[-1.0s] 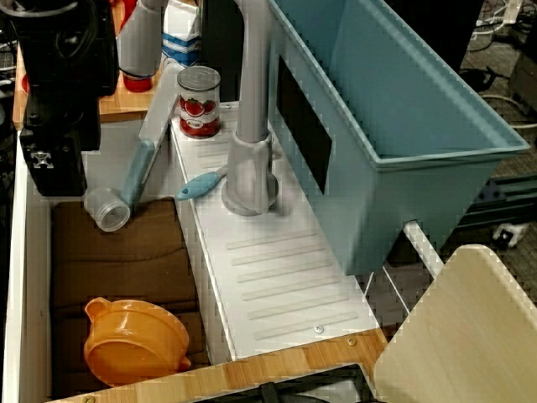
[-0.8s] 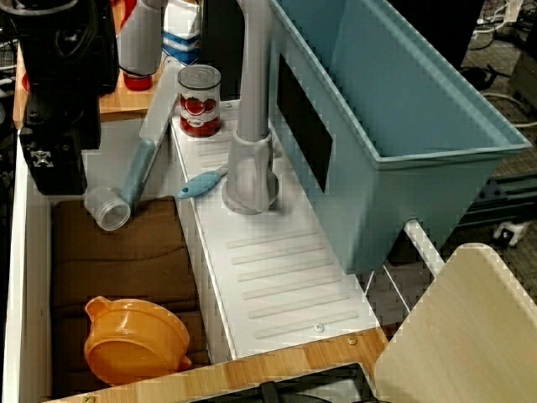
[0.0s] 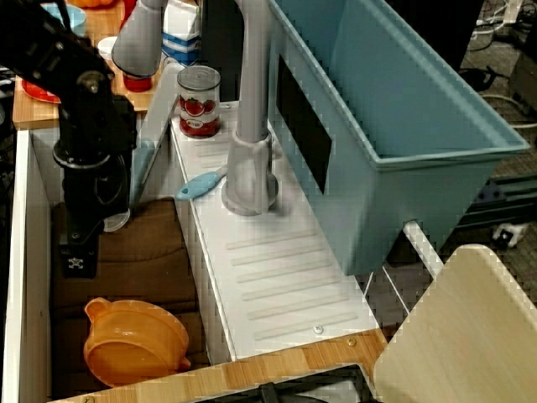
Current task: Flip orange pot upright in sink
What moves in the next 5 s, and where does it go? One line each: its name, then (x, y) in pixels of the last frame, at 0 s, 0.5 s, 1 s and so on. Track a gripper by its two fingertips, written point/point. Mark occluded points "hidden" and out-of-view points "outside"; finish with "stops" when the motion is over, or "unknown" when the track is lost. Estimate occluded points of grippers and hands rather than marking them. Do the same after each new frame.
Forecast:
orange pot: (137, 343) (137, 343) (137, 343) (137, 343) (137, 343) (137, 343) (137, 343) (137, 343) (137, 343) (136, 343) (141, 355)
black robot gripper: (81, 276)/(87, 237) (84, 271)/(91, 231) (81, 269)/(89, 229) (80, 281)/(87, 240) (89, 296)/(95, 252) (99, 306)/(104, 262) (104, 312)/(109, 267) (105, 315)/(110, 269) (107, 318)/(112, 273) (103, 332)/(108, 286) (81, 348)/(90, 301)

